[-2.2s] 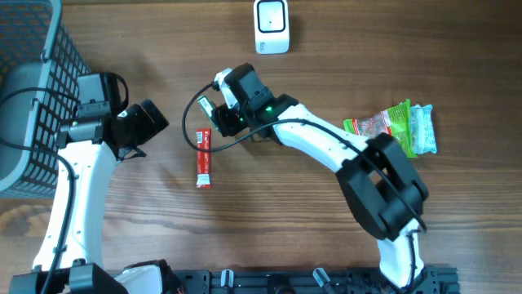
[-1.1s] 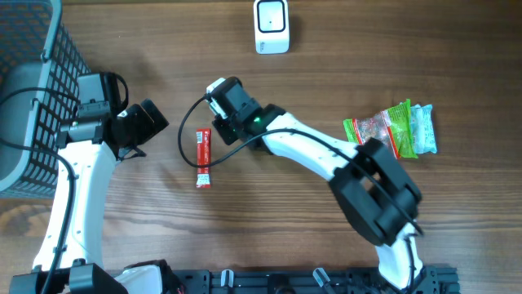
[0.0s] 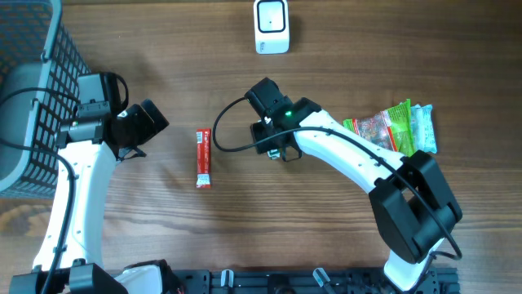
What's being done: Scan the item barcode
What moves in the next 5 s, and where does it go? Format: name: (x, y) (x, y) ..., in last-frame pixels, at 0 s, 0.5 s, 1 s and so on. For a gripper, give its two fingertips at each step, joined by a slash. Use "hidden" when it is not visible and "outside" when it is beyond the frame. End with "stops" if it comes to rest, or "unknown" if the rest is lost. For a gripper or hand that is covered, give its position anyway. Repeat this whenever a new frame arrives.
right gripper: (264, 144)/(276, 140) (264, 144)/(275, 141) (263, 145)/(275, 141) (264, 143)/(276, 140) (263, 146)/(272, 138) (264, 147)/(271, 138) (270, 143)/(273, 131) (270, 143)/(272, 130) (263, 148)/(270, 138) (259, 151)/(270, 142) (262, 152)/(271, 143)

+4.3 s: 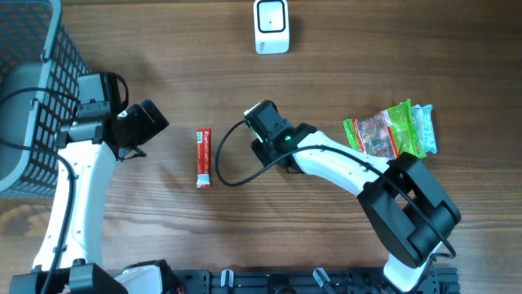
small green and white box: hidden hidden hidden (264, 146) (265, 146) (258, 141) (248, 78) (250, 24) (263, 21) (297, 50) (352, 96)
right gripper: (259, 151)/(269, 142) (261, 152)/(270, 143) (263, 153)/(271, 144) (265, 154)/(272, 145) (266, 154)/(274, 145) (260, 150)/(268, 141) (249, 94)/(260, 85) (250, 37)/(255, 29) (262, 32)/(265, 25) (296, 60)/(301, 55) (350, 105)/(360, 101)

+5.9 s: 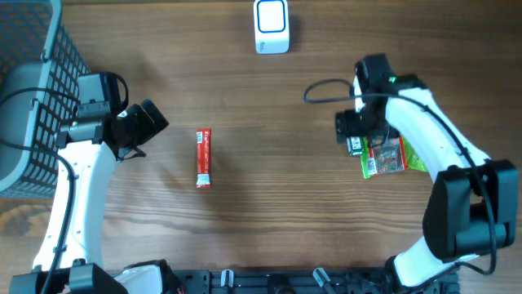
red stick packet: (203, 158) (203, 158) (203, 158) hidden hidden (280, 153) (280, 146) (281, 135) (282, 124) (275, 37) hidden
right gripper: (344, 135)/(362, 133) (241, 142)/(245, 122) (201, 163)/(213, 157) (213, 157)/(223, 152) (240, 153)/(248, 147) (271, 156)/(277, 150) (285, 154)/(290, 148) (286, 147)/(292, 142) (287, 140)/(294, 136) (280, 63)/(288, 59) (279, 22)/(285, 17)

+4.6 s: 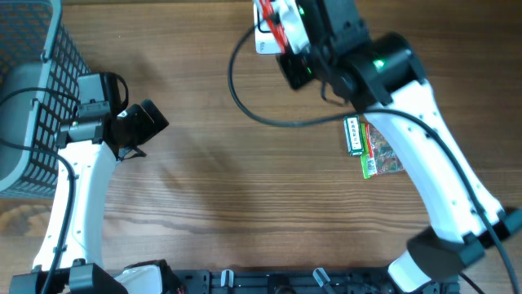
red stick packet: (273, 23) hidden (283, 26) (285, 37) hidden (360, 138) stops
right gripper: (279, 51)/(287, 47) (280, 24)/(286, 19) (288, 38)/(294, 32) (298, 60)/(305, 56) (324, 99)/(334, 97) (346, 137)/(358, 132) (314, 79)/(315, 56) (321, 67)/(320, 43) (383, 51)/(380, 34) (437, 95)/(508, 102) (455, 150)/(517, 149)

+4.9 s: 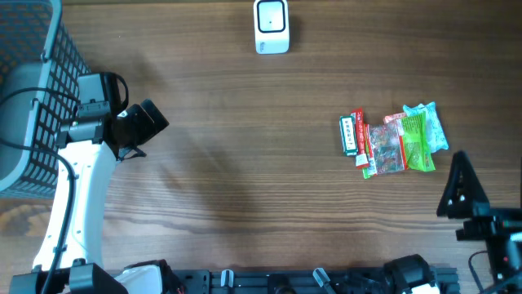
left gripper: (148, 100)/(167, 123) (148, 100)/(167, 123) (148, 100)/(167, 123) (148, 100)/(167, 123) (148, 100)/(167, 123) (130, 112)/(155, 126) (75, 174)/(121, 151) (82, 191)/(130, 182) (106, 152)/(152, 151) (127, 158)/(171, 152) (127, 157)/(173, 153)
right gripper: (460, 152)/(520, 152) (421, 140)/(480, 133) (376, 145)/(425, 139) (365, 153)/(412, 145) stops

